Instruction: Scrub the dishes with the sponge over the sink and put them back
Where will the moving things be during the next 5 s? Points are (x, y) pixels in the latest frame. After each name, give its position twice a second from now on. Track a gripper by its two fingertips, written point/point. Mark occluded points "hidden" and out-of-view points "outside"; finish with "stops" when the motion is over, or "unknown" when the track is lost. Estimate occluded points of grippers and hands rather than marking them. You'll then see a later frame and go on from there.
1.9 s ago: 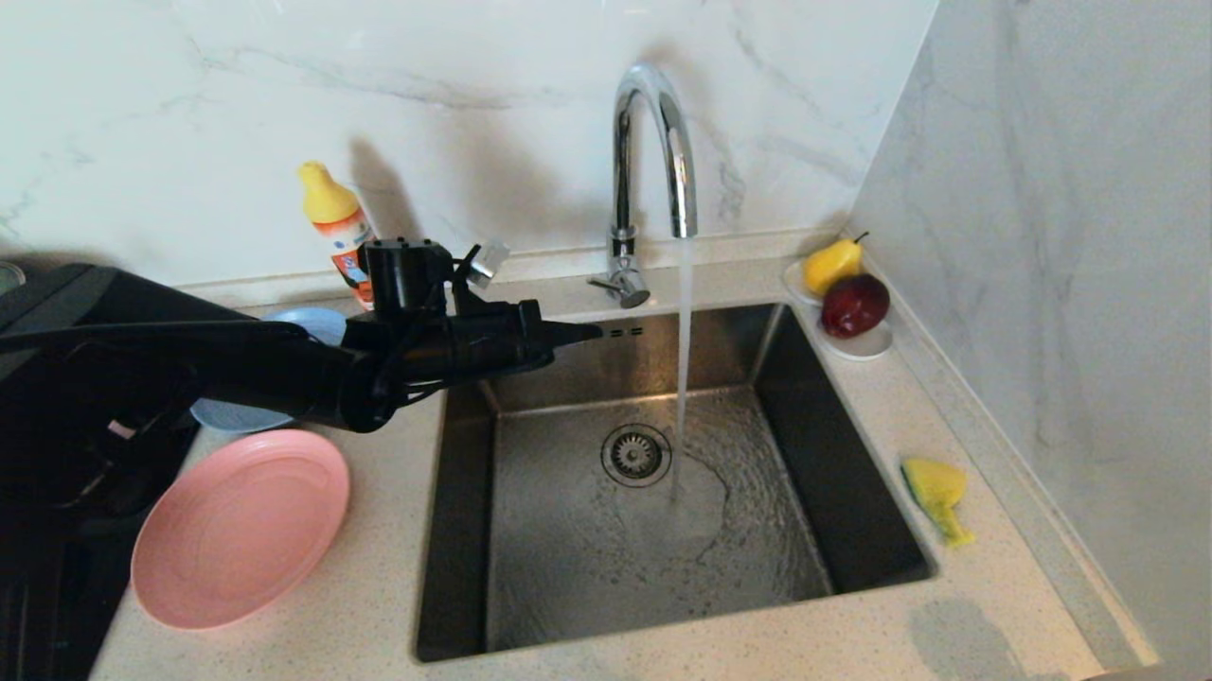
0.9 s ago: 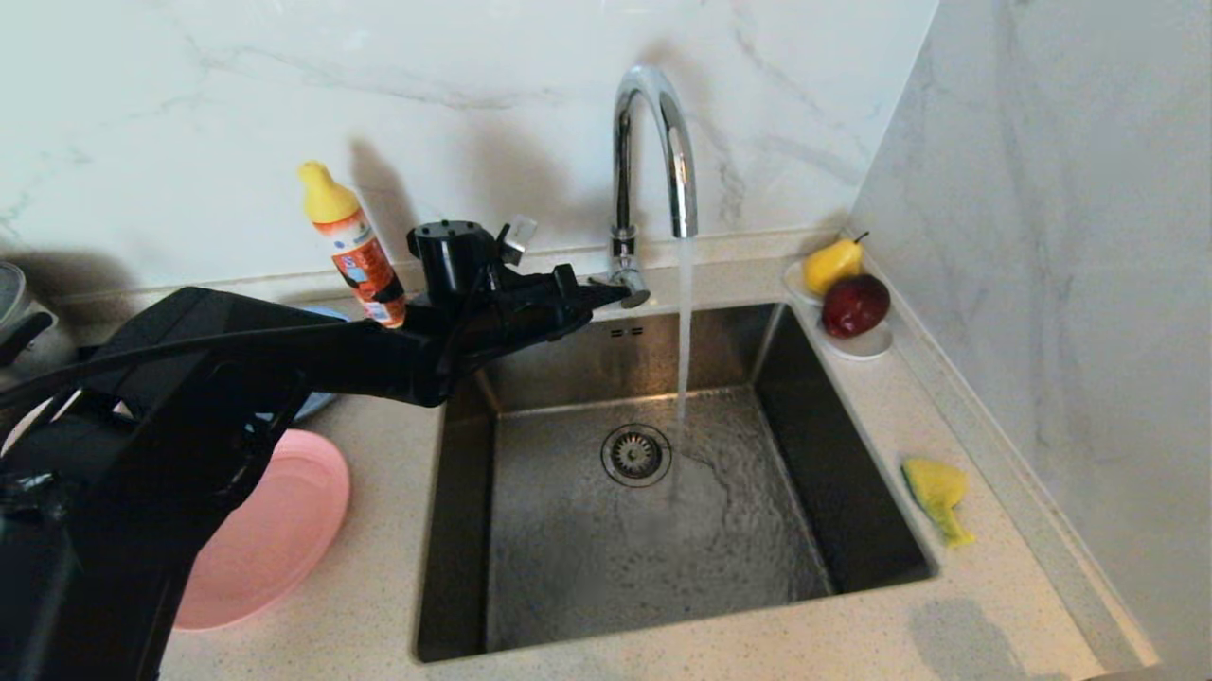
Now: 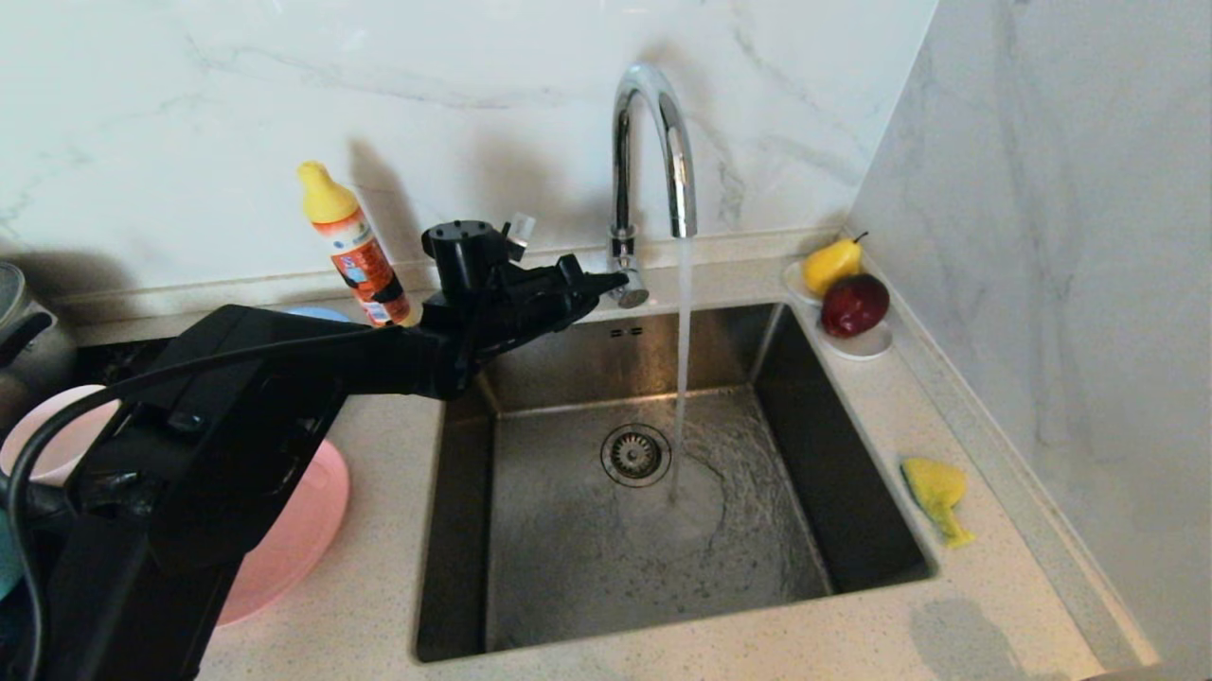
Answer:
robot's left gripper: (615, 276)/(615, 276) (601, 272)/(601, 272) (588, 267)/(589, 267) (554, 278)/(554, 277) (381, 249)/(382, 248) outside outside (77, 371)/(78, 370) (119, 432)/(158, 405) (160, 449)/(220, 399) (177, 444)/(246, 389)

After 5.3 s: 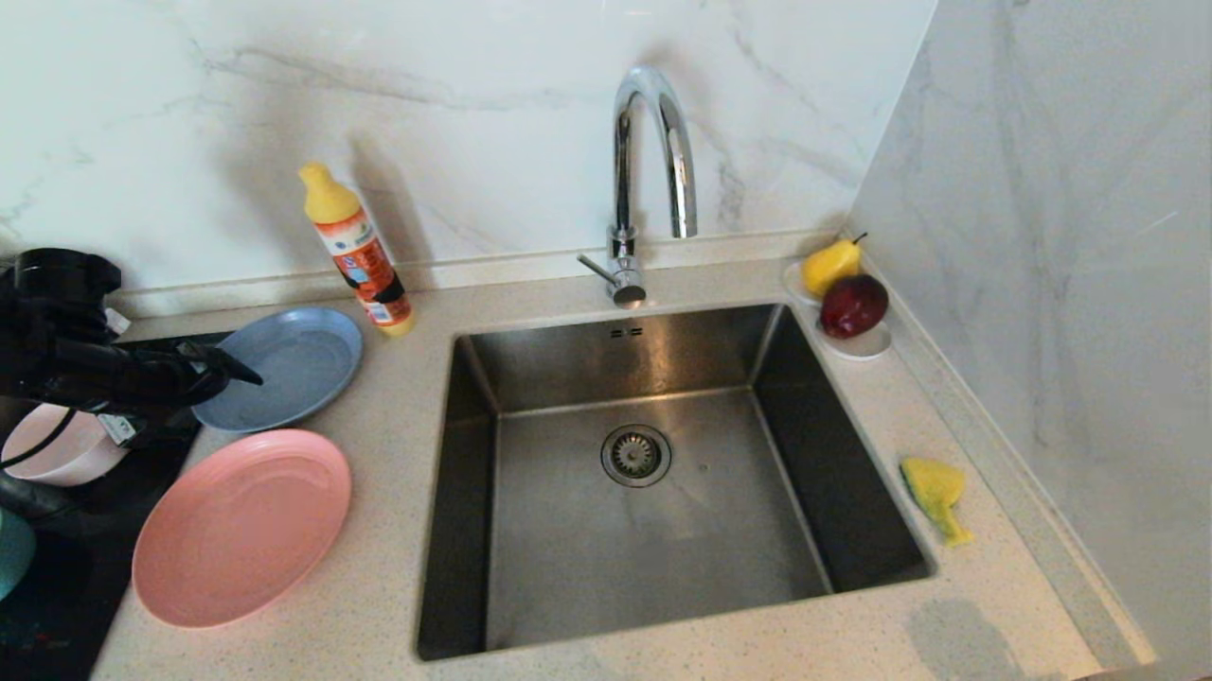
blue plate: (276, 369) (276, 369) (276, 369) (292, 360) (256, 349) (206, 339) (184, 356) (141, 489) (161, 518) (186, 540) (201, 537)
robot's left gripper: (184, 436)/(254, 380) (196, 434)/(267, 379) (196, 438)/(268, 383) (216, 421)/(244, 400) (199, 390)/(200, 389) (113, 374)/(114, 373) (70, 387)/(72, 387) (12, 511)/(13, 510) (35, 576)/(36, 575) (71, 573)/(73, 572) (100, 564)/(100, 563)

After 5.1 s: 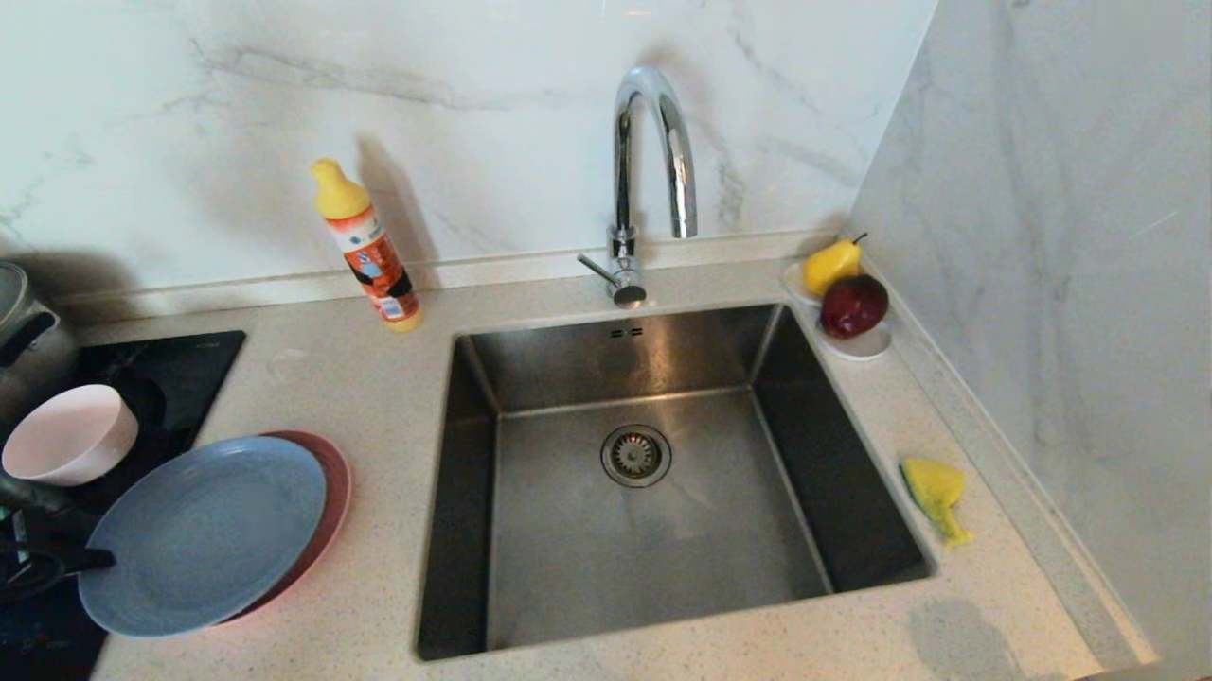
blue plate: (203, 535) (214, 527) (214, 533) (220, 531) (227, 528) stops
robot's left gripper: (103, 565)/(104, 564) (122, 560)/(123, 559) (112, 562)/(119, 557) (75, 557)/(125, 517) (18, 478)/(37, 464) outside/(9, 414) (28, 443)/(97, 425) (71, 446)/(150, 424) (76, 455)/(159, 431) (102, 452)/(136, 442) (114, 440)/(115, 439)

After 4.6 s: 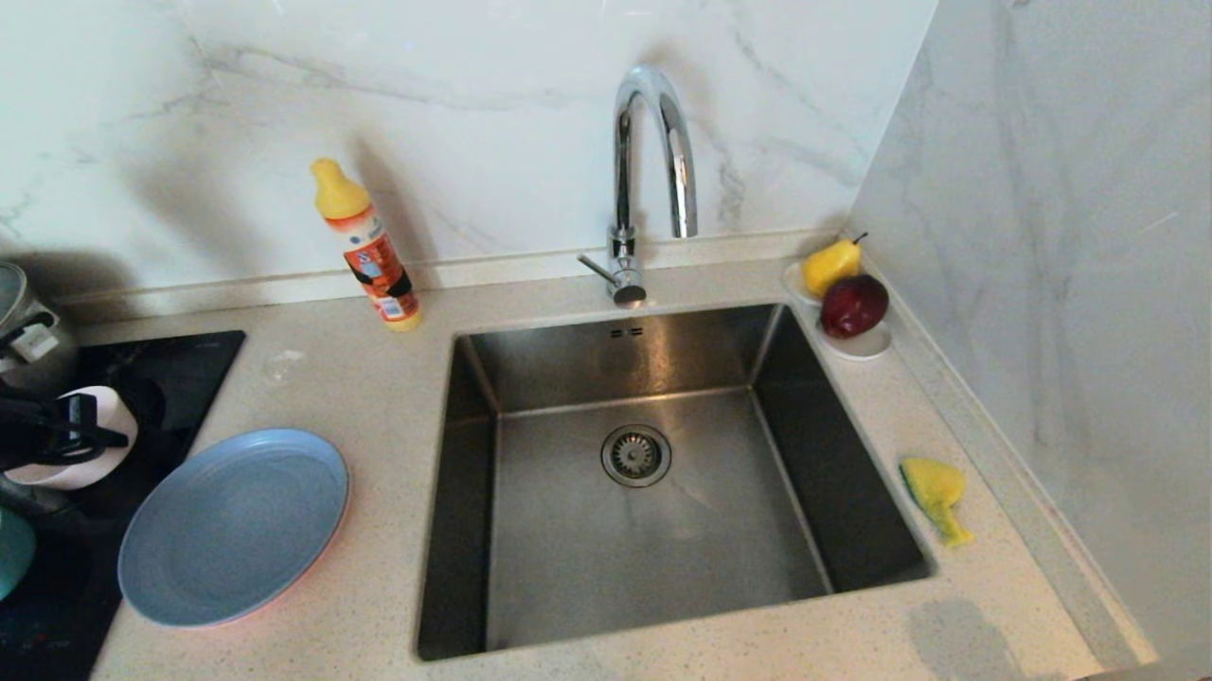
pale pink bowl: (68, 437) (65, 439) (104, 451) (147, 464) (184, 482) (198, 489) (205, 494) stops
robot's left gripper: (114, 445)/(121, 443) (111, 433)/(113, 433) (110, 397)/(111, 397) (188, 442)/(189, 442) (235, 468)/(236, 468) (242, 475)/(243, 475) (212, 470)/(268, 461) (111, 413)/(164, 395) (8, 472)/(23, 465) outside/(5, 511) outside/(9, 524)

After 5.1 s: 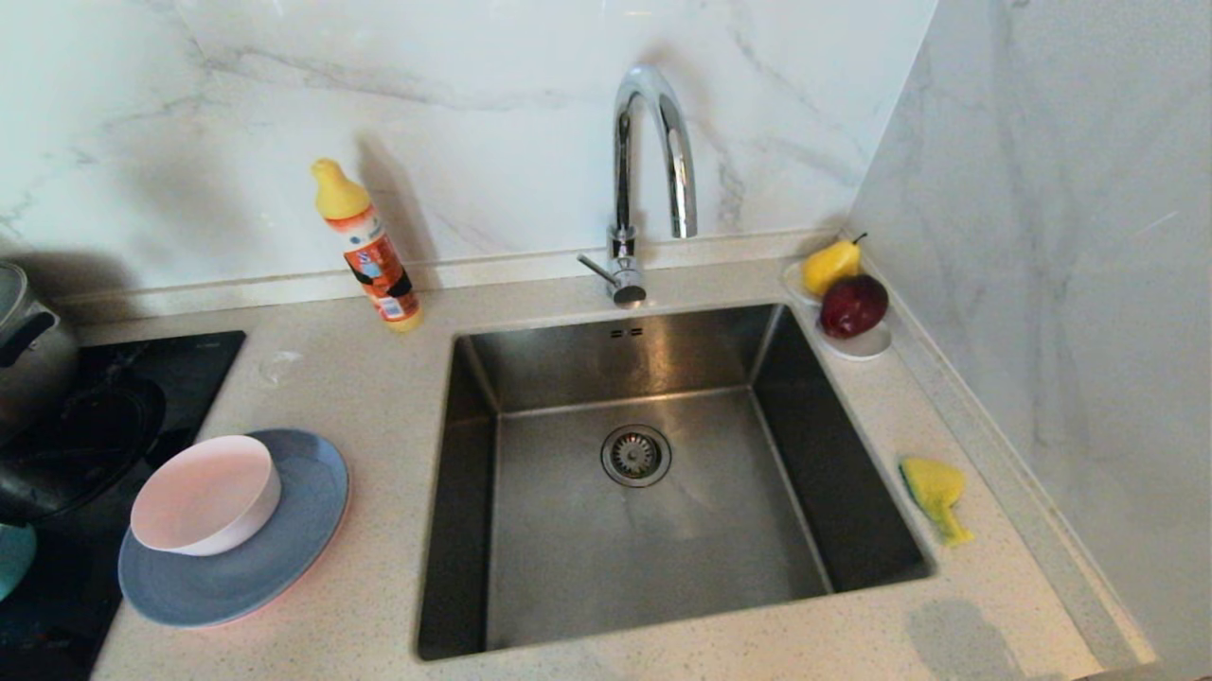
teal bowl: (6, 552) (6, 552) (6, 552) (29, 529) (52, 506) (82, 479) (168, 467) (190, 473) (202, 477) stops
robot's left gripper: outside/(12, 524) outside/(37, 523) outside/(14, 549) outside (10, 504)/(12, 504) (132, 437)/(134, 437) (222, 425)/(223, 425) (242, 437)/(243, 436) (214, 449)/(266, 432) (216, 332)/(262, 316) (284, 231)/(285, 231)

